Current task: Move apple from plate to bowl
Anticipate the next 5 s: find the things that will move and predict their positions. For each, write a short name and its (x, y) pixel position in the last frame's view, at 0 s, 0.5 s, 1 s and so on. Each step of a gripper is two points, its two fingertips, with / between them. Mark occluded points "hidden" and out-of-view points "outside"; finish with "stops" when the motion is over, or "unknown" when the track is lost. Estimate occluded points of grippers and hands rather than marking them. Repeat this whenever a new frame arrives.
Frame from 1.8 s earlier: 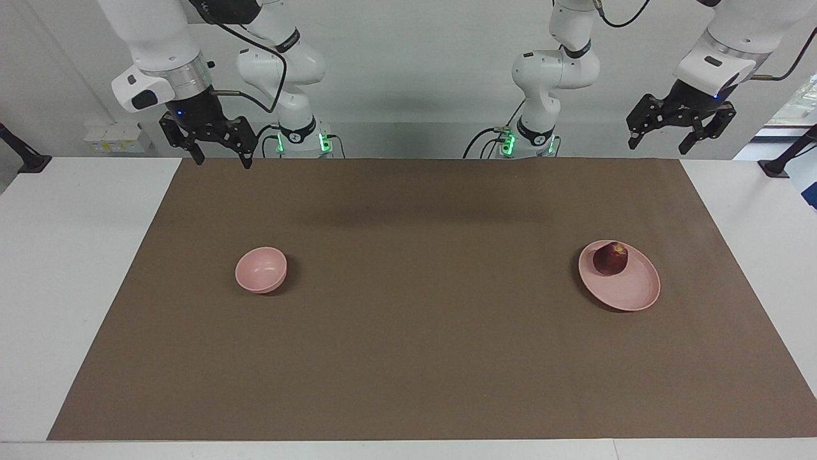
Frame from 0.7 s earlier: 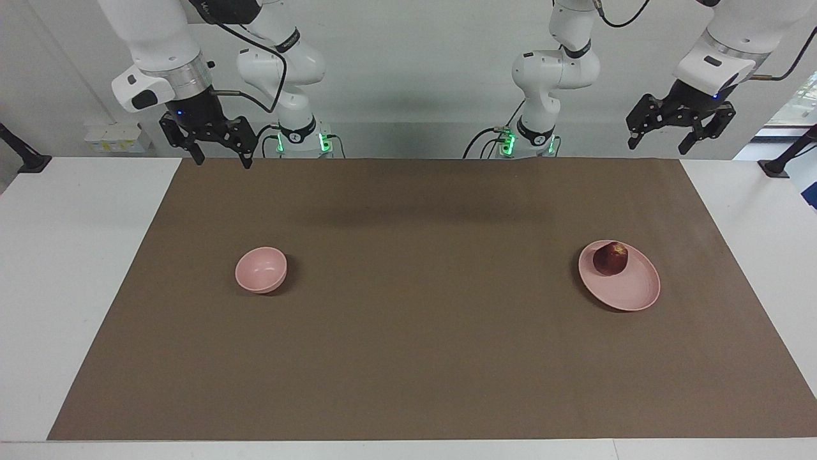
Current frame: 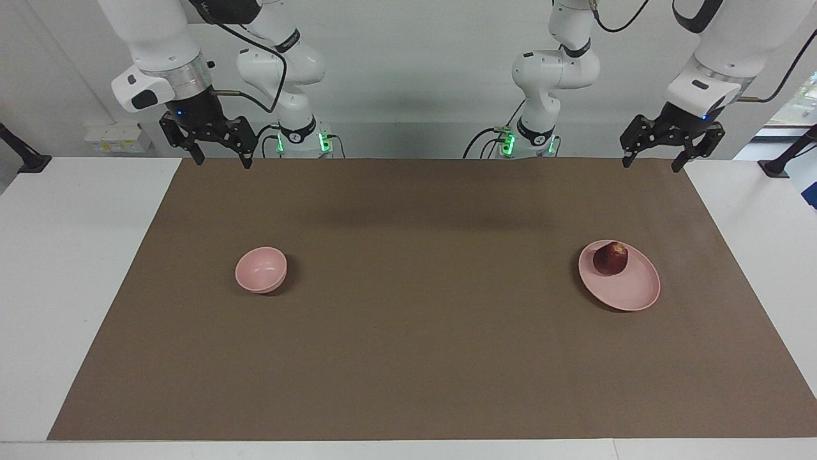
dark red apple: (610, 258) (610, 258) (610, 258) (610, 258) (608, 258) (618, 261) (577, 253) (541, 247) (491, 248) (484, 261) (460, 249)
robot's left gripper: (623, 173)/(668, 177) (604, 213)/(645, 216) (608, 238)/(645, 238) (596, 257)/(631, 257) (597, 260)/(622, 261) (606, 262)/(630, 263) (586, 248)/(609, 252) (526, 239)/(545, 248) (487, 240)/(507, 252) (482, 253)/(501, 264) (456, 241)/(475, 253)
robot's right gripper: (203, 162)/(248, 165) (207, 159)/(251, 163) (223, 164)/(265, 165) (291, 213)/(330, 214) (341, 241)/(375, 246) (377, 243)/(406, 252) (424, 235)/(439, 254) (455, 237)/(452, 268) (462, 235)/(455, 270) (464, 232)/(458, 266) (452, 235)/(450, 267)

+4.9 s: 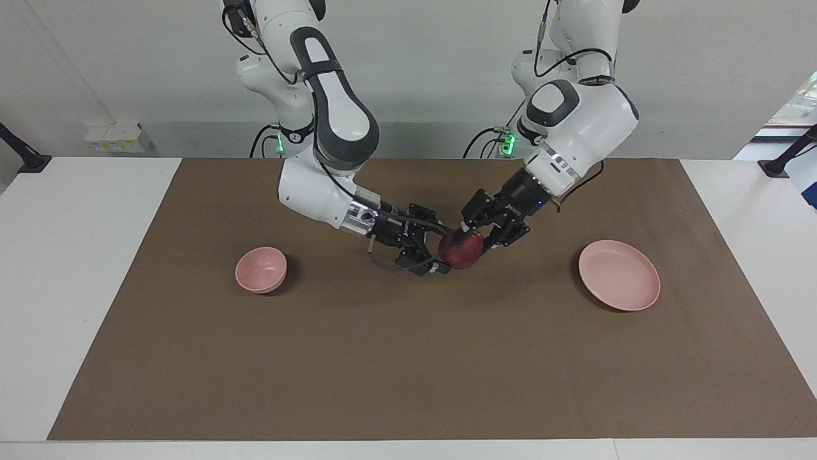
dark red apple: (461, 249) (457, 246) (454, 245) (450, 246) (440, 250) (402, 266) (320, 251) (267, 246) (252, 260) (256, 266) (259, 269)
robot's left gripper: (459, 242)/(478, 254) (450, 237)/(469, 248) (449, 236)/(468, 247) (440, 227)/(466, 240) (456, 230)/(485, 243) (493, 235)/(527, 243) (532, 239)/(573, 244) (589, 208)/(637, 215) (613, 170)/(663, 177) (610, 161)/(660, 168) (617, 161)/(667, 168)
robot's right gripper: (452, 236)/(449, 268) (454, 233)/(454, 262) (455, 234)/(456, 259) (450, 238)/(451, 262) (431, 248)/(439, 267) (375, 273)/(394, 283) (302, 252)/(330, 258) (233, 247)/(261, 250) (237, 261)/(263, 264) (245, 268)/(271, 271) (249, 273)/(274, 277)

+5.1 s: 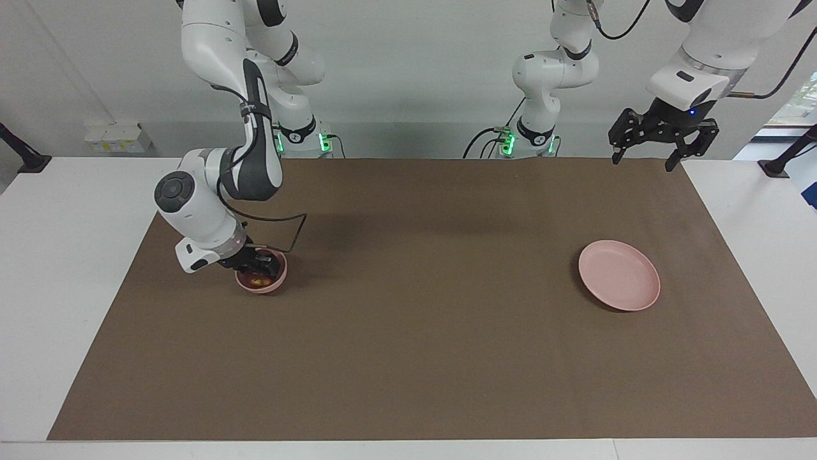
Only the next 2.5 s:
robot's left gripper: (617, 161)/(667, 168) (622, 165)/(672, 171) (622, 164)/(673, 170) (621, 161)/(672, 167) (634, 161)/(684, 165) (641, 157)/(691, 161)
robot's right gripper: (248, 273)/(275, 277) (235, 273)/(272, 277) (217, 222)/(259, 226) (181, 139)/(227, 146) (184, 130)/(228, 136) (190, 136)/(234, 139)

